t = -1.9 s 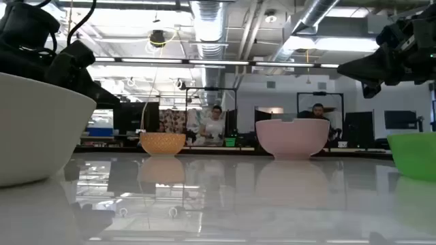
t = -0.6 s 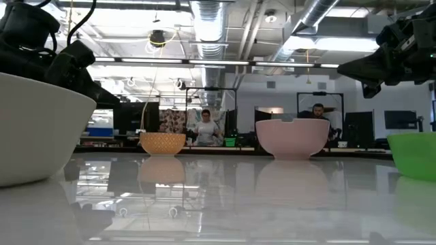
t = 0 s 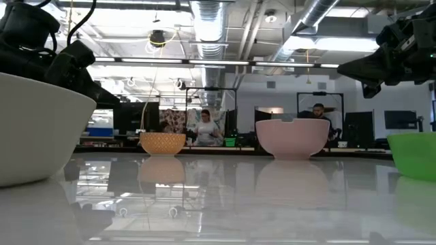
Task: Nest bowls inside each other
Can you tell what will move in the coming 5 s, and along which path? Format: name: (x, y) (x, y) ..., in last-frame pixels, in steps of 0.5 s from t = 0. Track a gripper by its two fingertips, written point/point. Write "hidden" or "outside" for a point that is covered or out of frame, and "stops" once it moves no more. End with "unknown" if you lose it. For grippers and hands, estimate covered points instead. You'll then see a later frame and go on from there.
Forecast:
white bowl: (27, 129) (27, 129) (27, 129) (27, 129) (27, 129) (27, 129) (27, 129) (29, 129) (40, 129) (85, 63) (222, 62)
left gripper: (119, 101)/(121, 107) (119, 101)/(121, 107) (121, 85)/(125, 93) (122, 75)/(127, 83) (124, 75)/(127, 84) (123, 76)/(127, 85) (123, 79)/(127, 87) (123, 81)/(127, 89) (122, 86)/(126, 94) (121, 90)/(125, 97) (122, 92)/(125, 99)
right gripper: (339, 68)/(337, 71) (339, 68)/(337, 71) (339, 48)/(338, 52) (332, 36)/(331, 39) (267, 8)/(266, 12) (164, 7)/(167, 18) (64, 57)/(93, 74) (30, 96)/(68, 105) (44, 100)/(58, 103) (121, 41)/(125, 41) (250, 55)/(250, 54)

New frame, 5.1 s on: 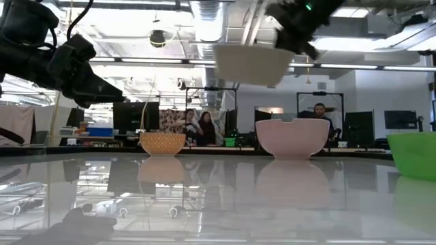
white bowl: (253, 65) (277, 94) (289, 117) (291, 129) (291, 127) (293, 126) (294, 125) hidden hidden hidden hidden
right gripper: (278, 63)/(277, 61) (300, 89)/(298, 87) (311, 114)/(308, 112) (313, 128)/(309, 127) (314, 126)/(307, 125) (311, 117)/(306, 114) (311, 105)/(305, 104) (319, 114)/(314, 111) (308, 107)/(305, 104) (283, 112)/(279, 108) (267, 119)/(264, 115)

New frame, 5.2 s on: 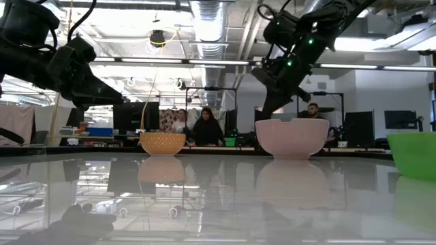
orange patterned bowl: (163, 144) (163, 144) (163, 144) (163, 144) (163, 144) (163, 144) (169, 141) (206, 117) (249, 88) (286, 104) (286, 122)
right gripper: (264, 118)/(262, 115) (257, 108)/(255, 104) (241, 84)/(239, 79) (209, 70)/(206, 66) (165, 109)/(166, 106) (153, 138)/(154, 133) (158, 146)/(160, 140) (194, 122)/(196, 117) (237, 91)/(240, 86) (271, 107)/(274, 103) (270, 125)/(273, 122)

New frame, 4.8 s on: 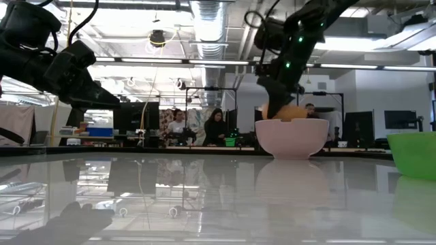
orange patterned bowl: (285, 116) (287, 131) hidden hidden hidden hidden hidden hidden hidden hidden hidden
green bowl: (425, 156) (425, 156) (425, 156) (425, 156) (425, 156) (425, 156) (425, 156) (425, 156) (399, 142) (355, 120) (312, 97)
right gripper: (268, 119)/(272, 116) (272, 134)/(275, 131) (275, 136)/(279, 133) (274, 136)/(283, 135) (275, 112)/(282, 114) (287, 77)/(296, 83) (361, 63)/(382, 73) (381, 115)/(410, 123) (362, 131)/(389, 135) (328, 112)/(345, 114) (294, 93)/(300, 92)

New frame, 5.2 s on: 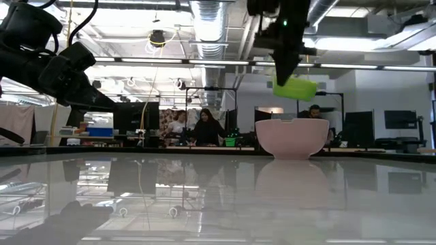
green bowl: (294, 88) (293, 113) (292, 122) (292, 125) (292, 127) hidden hidden hidden hidden hidden hidden
right gripper: (280, 86)/(283, 83) (278, 110)/(280, 107) (278, 120)/(281, 118) (277, 123)/(282, 121) (276, 123)/(283, 122) (275, 107)/(281, 108) outside outside (302, 33)/(298, 39) (338, 45)/(332, 56) (335, 67)/(330, 75)

